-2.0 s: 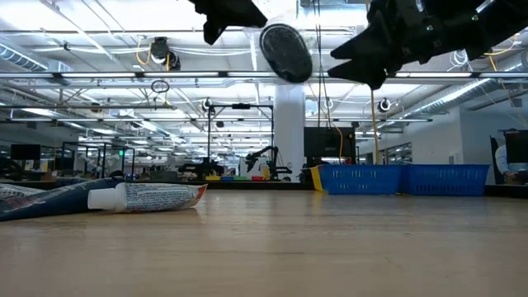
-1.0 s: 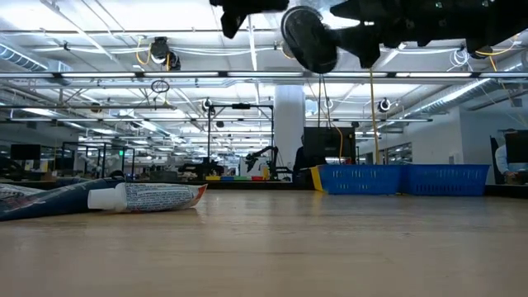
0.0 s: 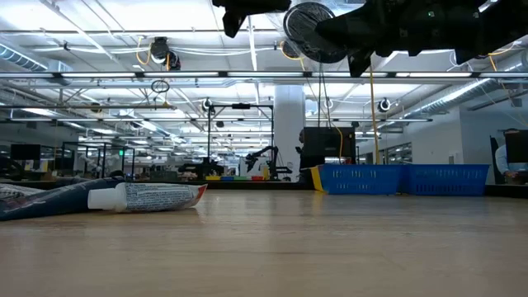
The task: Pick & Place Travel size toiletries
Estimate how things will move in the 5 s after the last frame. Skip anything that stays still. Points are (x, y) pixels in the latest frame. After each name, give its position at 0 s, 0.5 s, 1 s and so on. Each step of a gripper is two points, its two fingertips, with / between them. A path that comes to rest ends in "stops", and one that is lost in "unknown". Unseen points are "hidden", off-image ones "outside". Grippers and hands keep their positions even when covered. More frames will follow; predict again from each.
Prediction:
wrapped black round pad: (315, 33) (321, 43) (345, 84) (379, 112) (400, 125) (412, 138) (411, 139) (410, 138) (409, 144) (408, 150) (405, 153)
robot's left gripper: (290, 6)/(290, 6) (286, 20)/(290, 10) (286, 20)/(290, 7) (286, 20)/(290, 6) (286, 20)/(290, 7) (286, 21)/(290, 7) (285, 21)/(290, 7) (284, 23)/(288, 14) (276, 40)/(282, 35) (271, 52)/(277, 48) (262, 64)/(268, 60)
robot's right gripper: (320, 25)/(319, 28) (321, 33)/(320, 35) (350, 80)/(350, 80) (383, 114)/(384, 113) (401, 123)/(402, 122) (413, 137)/(414, 136) (412, 139)/(412, 138) (410, 137)/(411, 136) (410, 144)/(411, 143) (409, 150)/(411, 148) (404, 154)/(407, 149)

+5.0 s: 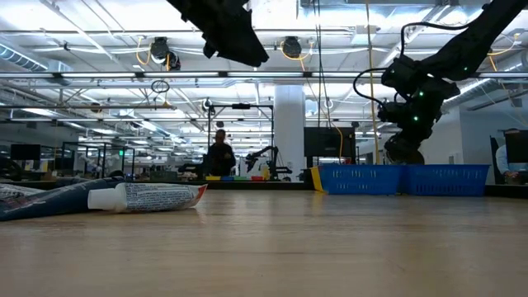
robot's left gripper: (262, 64)/(268, 60) (259, 68)/(265, 64) (259, 68)/(265, 64) (259, 68)/(265, 64) (259, 68)/(264, 64) (259, 68)/(265, 64) (259, 68)/(265, 64) (259, 68)/(265, 64) (238, 91)/(245, 89) (188, 122)/(196, 123) (190, 151)/(195, 150)
robot's right gripper: (404, 154)/(407, 149) (399, 153)/(407, 144) (393, 141)/(402, 130) (384, 136)/(394, 126) (406, 151)/(415, 140) (409, 160)/(416, 150) (412, 163)/(417, 155) (409, 153)/(415, 145) (377, 134)/(383, 130) (354, 120)/(358, 118) (347, 113)/(351, 112)

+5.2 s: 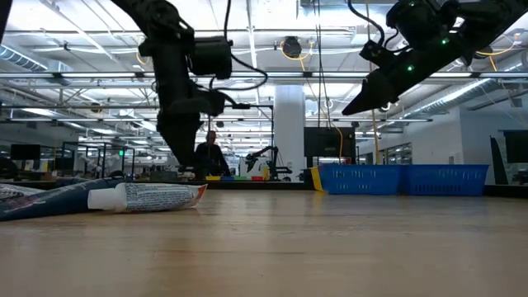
wrapped black round pad: hidden hidden hidden hidden (205, 130) (253, 68) (280, 47) (292, 52) (299, 61) (306, 68) (312, 76)
robot's left gripper: (187, 167)/(191, 167) (184, 182)/(184, 179) (177, 202)/(176, 200) (184, 178)/(184, 178) (223, 111)/(223, 111) (257, 46)/(257, 46) (273, 24)/(273, 24) (285, 33)/(285, 33) (285, 36)/(285, 36) (283, 43)/(287, 41) (269, 53)/(279, 50)
robot's right gripper: (346, 111)/(349, 110) (344, 109)/(347, 108) (345, 109)/(347, 108) (345, 109)/(347, 108) (340, 103)/(344, 104) (326, 67)/(330, 72) (318, 50)/(322, 56) (305, 57)/(310, 63) (304, 63)/(305, 65) (304, 68)/(304, 68) (321, 78)/(321, 78)

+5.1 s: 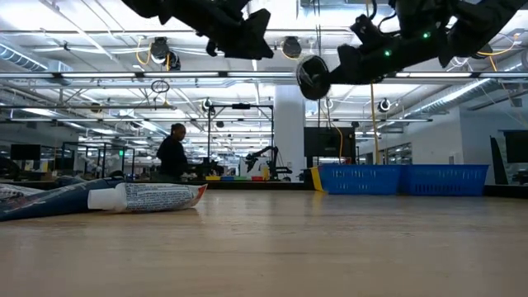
wrapped black round pad: (314, 78) (361, 102) (388, 115) (398, 136) (400, 145) (403, 155) (404, 161) (403, 163) stops
robot's left gripper: (264, 56)/(274, 54) (258, 59)/(267, 57) (258, 60)/(267, 58) (260, 60)/(269, 57) (261, 59)/(270, 57) (261, 60)/(270, 57) (261, 60)/(269, 58) (261, 60)/(269, 58) (260, 63)/(268, 61) (258, 66)/(266, 64) (225, 106)/(234, 106)
robot's right gripper: (328, 83)/(328, 83) (374, 101)/(374, 101) (400, 108)/(400, 108) (410, 134)/(410, 134) (415, 146)/(415, 146) (412, 149)/(413, 147) (410, 156)/(412, 149) (407, 158)/(412, 148) (400, 153)/(405, 143) (380, 152)/(387, 145) (346, 138)/(351, 135)

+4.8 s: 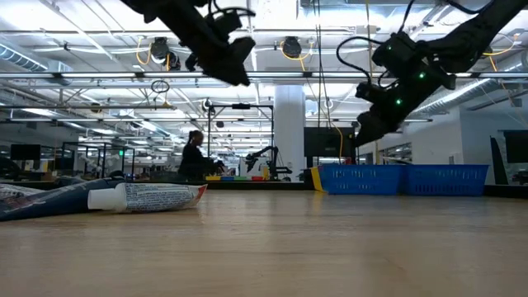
wrapped black round pad: hidden hidden hidden hidden hidden (172, 153) (210, 112) (257, 49) (282, 28) (299, 31) (301, 43)
robot's left gripper: (241, 84)/(250, 84) (193, 133)/(201, 133) (172, 162)/(178, 164) (152, 186)/(157, 191) (143, 196)/(143, 197) (159, 172)/(159, 172) (218, 92)/(218, 92) (252, 29)/(252, 29) (274, 9)/(274, 9) (288, 15)/(288, 15) (287, 32)/(287, 31)
robot's right gripper: (354, 144)/(360, 140) (340, 134)/(345, 131) (334, 127)/(338, 125) (334, 127)/(338, 125) (334, 127)/(338, 125) (334, 127)/(338, 125) (331, 123)/(336, 122) (311, 82)/(313, 85) (309, 42)/(307, 49) (310, 31)/(307, 39) (309, 41)/(308, 42)

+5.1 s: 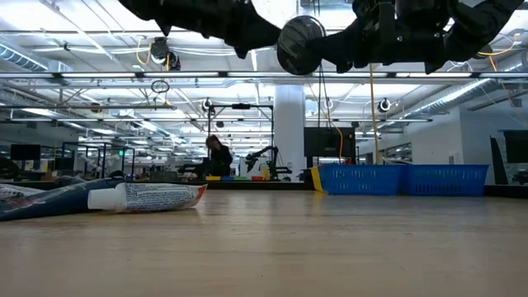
wrapped black round pad: (301, 45) (318, 83) (369, 117) (399, 132) (399, 142) (399, 152) (401, 154) (405, 155) (412, 159) (412, 167) (412, 167)
robot's left gripper: (285, 39)/(285, 36) (259, 65)/(263, 62) (259, 65)/(263, 61) (259, 65)/(263, 61) (259, 65)/(263, 61) (259, 65)/(263, 61) (259, 65)/(263, 61) (259, 65)/(263, 61) (259, 65)/(263, 61) (258, 66)/(262, 62) (234, 99)/(238, 95)
robot's right gripper: (308, 43)/(308, 44) (328, 85)/(329, 85) (375, 116)/(376, 115) (403, 130)/(404, 129) (403, 150)/(404, 149) (402, 149)/(403, 148) (403, 148)/(406, 144) (405, 138)/(410, 131) (411, 121)/(416, 113) (403, 128)/(408, 120) (366, 130)/(369, 126)

